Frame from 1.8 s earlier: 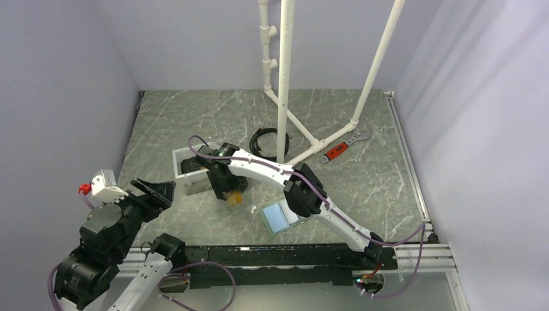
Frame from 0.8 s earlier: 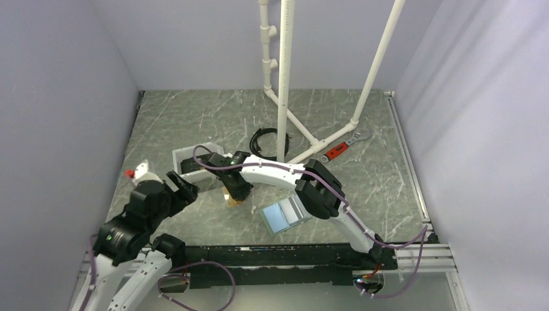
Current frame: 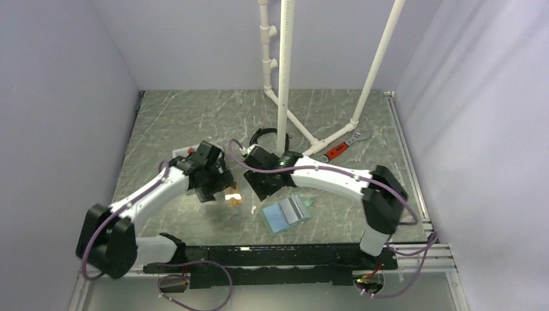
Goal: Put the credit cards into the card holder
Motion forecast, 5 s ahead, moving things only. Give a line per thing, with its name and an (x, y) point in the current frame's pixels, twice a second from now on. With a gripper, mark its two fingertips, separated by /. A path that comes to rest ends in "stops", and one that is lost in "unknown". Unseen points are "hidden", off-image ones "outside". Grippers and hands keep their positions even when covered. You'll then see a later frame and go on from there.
robot's left gripper: (215, 198)/(234, 187) (225, 193)/(246, 186) (219, 192)/(237, 186) (222, 192)/(239, 185) (228, 188)/(234, 186) (229, 187)/(236, 185) (228, 194)/(235, 192) (228, 193)/(229, 192) (234, 193)/(234, 193) (232, 195)/(233, 195) (225, 193)/(226, 193)
robot's right gripper: (261, 196)/(272, 188) (282, 195)/(298, 183) (289, 194)/(306, 184) (289, 195)/(304, 185) (286, 197)/(300, 189) (263, 196)/(272, 195) (253, 201)/(259, 203) (244, 204)/(251, 205) (238, 202)/(244, 204) stops

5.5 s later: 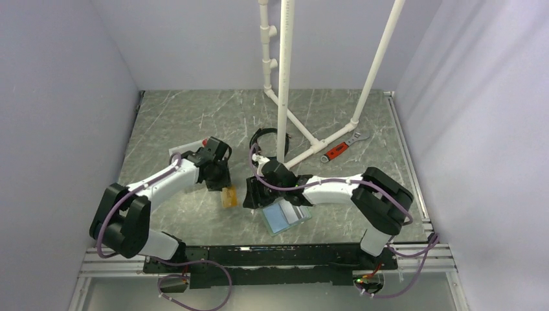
orange credit card: (229, 197) (229, 197) (229, 197) (229, 207) (229, 221) (228, 230) stops
robot's left gripper: (222, 189)/(229, 187) (225, 184)/(230, 184) (225, 183)/(231, 182) (229, 188)/(233, 187) (228, 208)/(234, 206) (224, 219)/(231, 218) (224, 220)/(231, 218) (224, 221)/(231, 218) (224, 221)/(231, 218) (227, 220)/(233, 218) (228, 219)/(236, 217)
robot's right gripper: (244, 205)/(252, 202) (251, 223)/(257, 215) (251, 224)/(257, 216) (253, 225)/(259, 215) (244, 230)/(251, 218) (238, 229)/(245, 217) (236, 246)/(237, 229) (227, 246)/(226, 231) stops

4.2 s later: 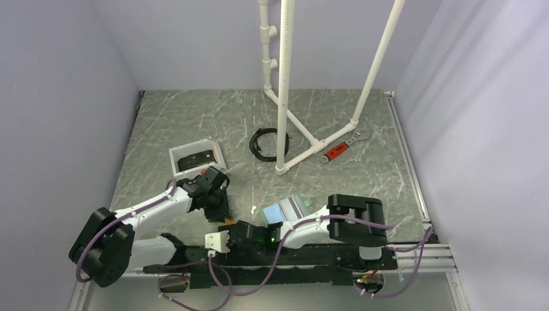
robot's left gripper: (224, 220)/(231, 218) (229, 220)/(235, 218) (223, 219)/(233, 216) (219, 214)/(231, 210) (219, 228)/(222, 227) (217, 243)/(217, 243) (222, 242)/(222, 242) (221, 245)/(221, 245) (221, 245)/(221, 245) (221, 245)/(221, 245) (217, 241)/(228, 235)
robot's right gripper: (226, 245)/(225, 231) (227, 246)/(226, 232) (226, 246)/(226, 233) (230, 237)/(233, 223) (237, 215)/(242, 209) (235, 216)/(239, 212) (230, 218)/(236, 212) (229, 218)/(236, 212) (229, 219)/(236, 212) (223, 222)/(229, 219) (226, 222)/(227, 222)

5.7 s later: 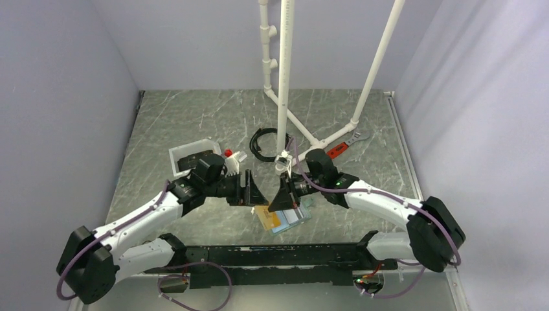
orange credit card: (268, 216) (274, 214) (277, 214) (279, 214) (281, 211) (290, 208) (292, 211) (292, 211) (289, 211) (285, 211) (282, 209)
robot's left gripper: (255, 203)/(267, 202) (270, 204)/(273, 205) (269, 209)/(274, 212) (269, 209)/(274, 210) (274, 207)/(274, 207) (265, 207)/(268, 206) (274, 221)/(275, 221) stops
robot's right gripper: (269, 209)/(269, 209) (276, 209)/(276, 208) (277, 208)/(277, 208) (278, 210)/(278, 210) (279, 212)/(279, 212) (289, 207)/(289, 207) (292, 213)/(292, 213) (292, 211)/(292, 211) (288, 214)/(288, 214) (283, 213)/(283, 213) (279, 212)/(279, 212)

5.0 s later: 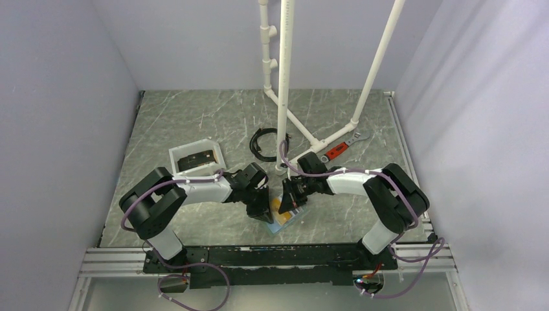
robot's left gripper: (272, 222)/(272, 221) (263, 221)/(267, 220) (264, 226)/(266, 225) (266, 225)/(267, 225) (266, 225)/(268, 225) (266, 225)/(268, 224) (260, 228)/(268, 224) (273, 223)/(281, 216) (276, 205)/(284, 200) (278, 206)/(283, 204) (279, 206)/(280, 206)
robot's right gripper: (279, 212)/(279, 212) (281, 214)/(287, 212) (285, 206)/(292, 203) (286, 206)/(291, 204) (287, 205)/(292, 202) (279, 215)/(283, 213) (292, 198)/(298, 196) (294, 196)/(297, 196) (281, 207)/(284, 207) (289, 198)/(295, 197) (296, 202)/(297, 201)

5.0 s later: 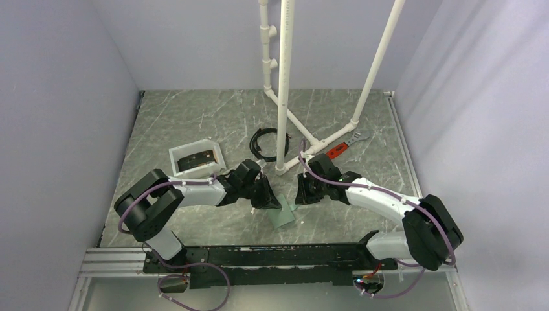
robot's left gripper: (279, 206)/(280, 206) (279, 206)/(280, 206) (280, 206)/(280, 206) (280, 206)/(280, 206) (277, 207)/(277, 207) (267, 213)/(268, 212) (268, 213)/(269, 212) (269, 213)/(270, 212) (267, 213)/(269, 212) (261, 206)/(269, 204) (257, 204)/(269, 201)
robot's right gripper: (296, 201)/(297, 201) (291, 202)/(291, 202) (283, 205)/(283, 205) (283, 206)/(283, 206) (280, 208)/(280, 208) (277, 209)/(277, 209) (273, 211)/(273, 211) (275, 212)/(275, 212) (274, 215)/(274, 215) (278, 187)/(285, 186) (295, 188)/(312, 185)

